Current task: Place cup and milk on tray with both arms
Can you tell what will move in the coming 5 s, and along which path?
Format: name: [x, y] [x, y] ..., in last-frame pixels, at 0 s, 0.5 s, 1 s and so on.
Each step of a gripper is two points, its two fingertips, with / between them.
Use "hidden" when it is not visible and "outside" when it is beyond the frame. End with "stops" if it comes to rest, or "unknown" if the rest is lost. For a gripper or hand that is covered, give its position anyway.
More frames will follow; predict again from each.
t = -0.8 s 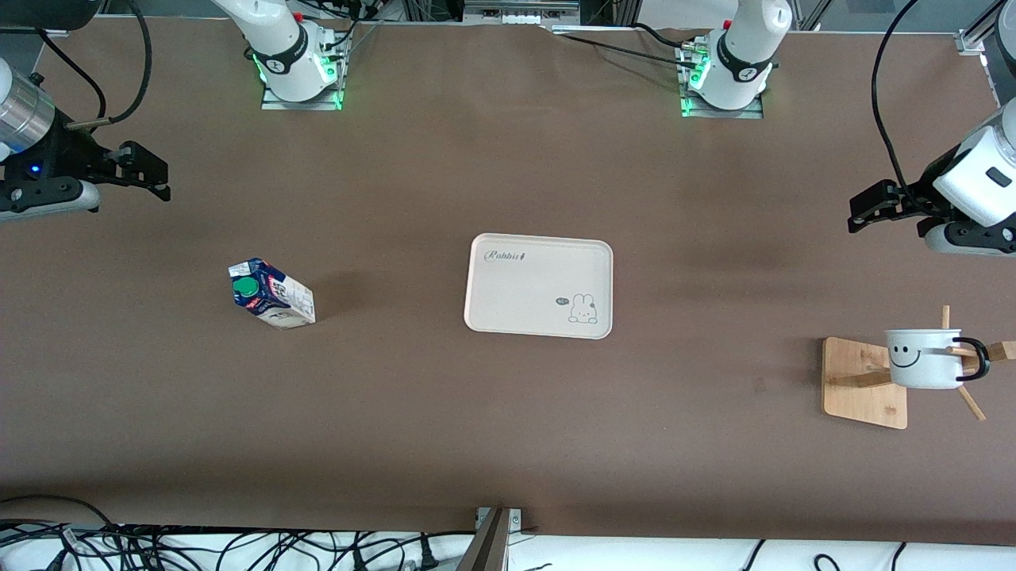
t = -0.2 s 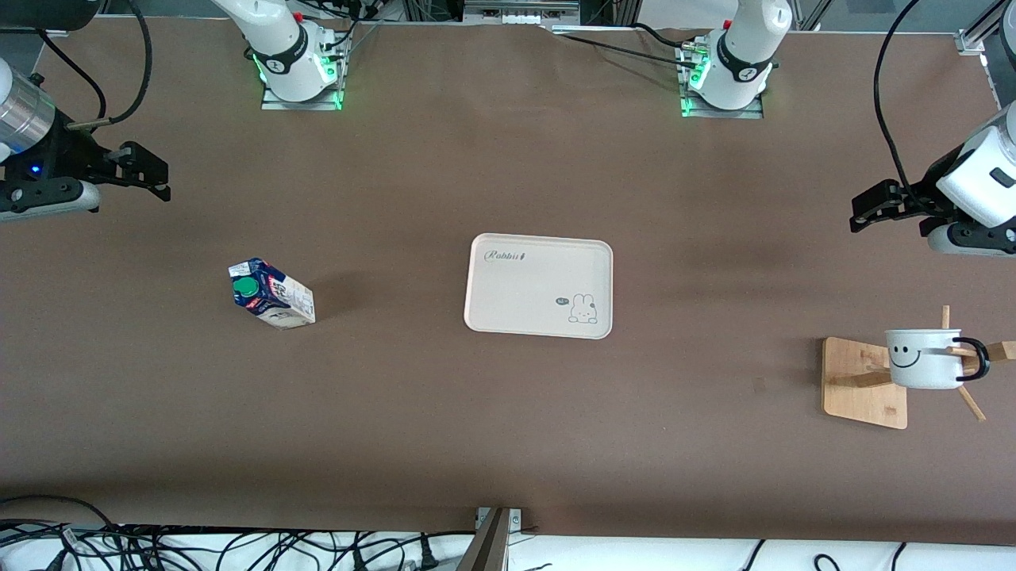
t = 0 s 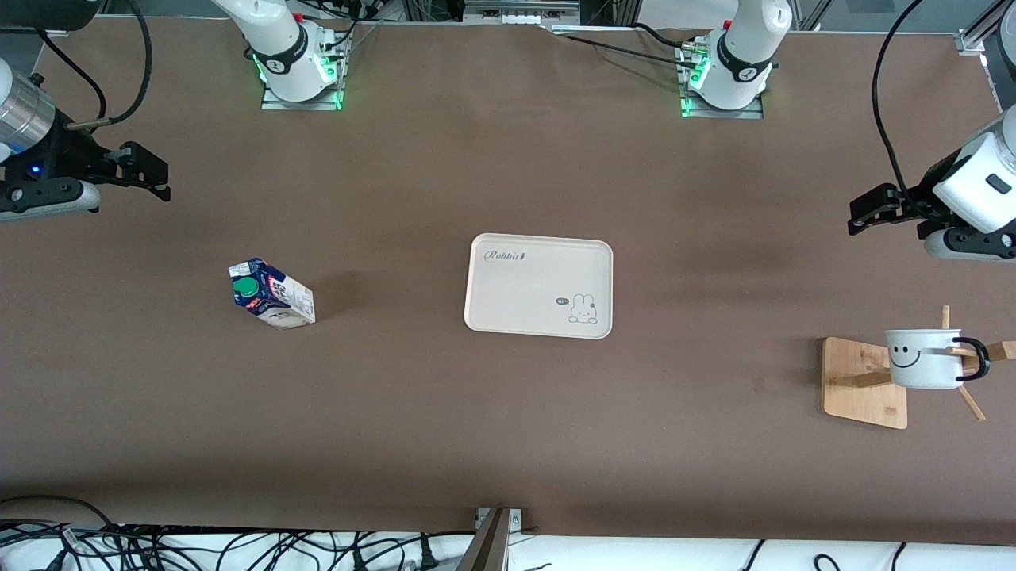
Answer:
white smiley cup: [929, 358] [929, 358] [929, 358] [929, 358] [929, 358] [929, 358] [929, 358] [931, 365] [921, 360] [904, 349] [829, 328]
robot's left gripper: [852, 229]/[915, 233] [848, 247]/[913, 252] [842, 270]/[906, 274] [864, 306]/[923, 294] [887, 333]/[930, 310] [907, 342]/[928, 313] [908, 359]/[920, 330] [909, 362]/[914, 350] [910, 358]/[911, 355] [875, 337]/[877, 335] [802, 298]/[806, 297]
robot's right gripper: [100, 207]/[165, 197] [100, 207]/[165, 197] [108, 207]/[172, 196] [112, 217]/[175, 205] [116, 221]/[179, 209] [125, 227]/[186, 215] [171, 261]/[223, 250] [215, 286]/[261, 276] [213, 287]/[259, 277] [223, 288]/[269, 277] [231, 289]/[277, 277]

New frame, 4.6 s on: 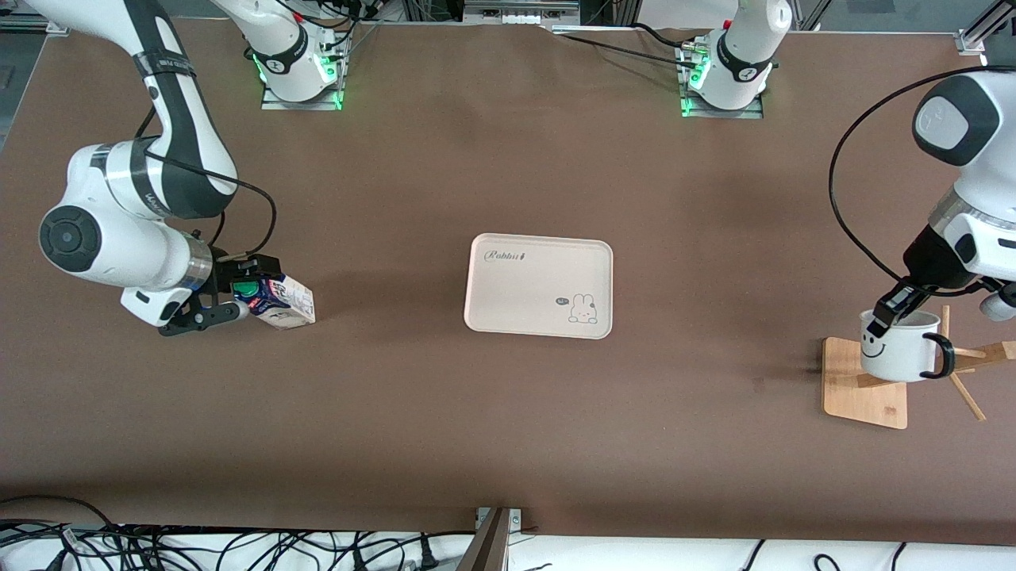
blue and white milk carton: [273, 293] [273, 293] [273, 293] [283, 292] [321, 287] [357, 282] [362, 281] [372, 279] [414, 273] [456, 268] [490, 263]
white smiley cup: [902, 347] [814, 324] [726, 301] [660, 284] hidden hidden hidden hidden hidden hidden [583, 263]
robot's left gripper: [874, 333]/[876, 331] [789, 285]/[793, 284] [719, 248]/[723, 248] [639, 258]/[643, 258] [593, 261]/[597, 261] [554, 247]/[557, 247] [559, 254]/[562, 253] [550, 259]/[567, 255] [565, 268]/[610, 257] [699, 254]/[755, 255] [769, 225]/[836, 232]
robot's right gripper: [228, 287]/[274, 276] [230, 289]/[275, 278] [237, 289]/[272, 281] [248, 288]/[267, 283] [278, 280]/[298, 275] [335, 265]/[356, 261] [338, 264]/[358, 261] [338, 264]/[359, 261] [363, 254]/[383, 252] [443, 233]/[463, 234] [480, 242]/[500, 243]

